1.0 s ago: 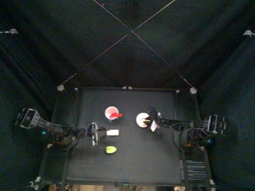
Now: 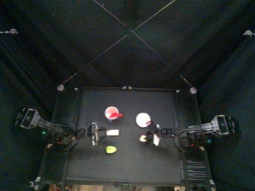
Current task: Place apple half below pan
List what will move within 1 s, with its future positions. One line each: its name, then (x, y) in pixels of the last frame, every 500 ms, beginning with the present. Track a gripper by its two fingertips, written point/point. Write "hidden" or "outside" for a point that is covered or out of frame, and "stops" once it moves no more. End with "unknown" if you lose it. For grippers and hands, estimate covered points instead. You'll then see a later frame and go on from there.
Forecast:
apple half: (143, 138) (143, 149) (143, 151)
right gripper: (144, 137)/(143, 140) (144, 147)/(144, 150) (144, 149)/(144, 152)

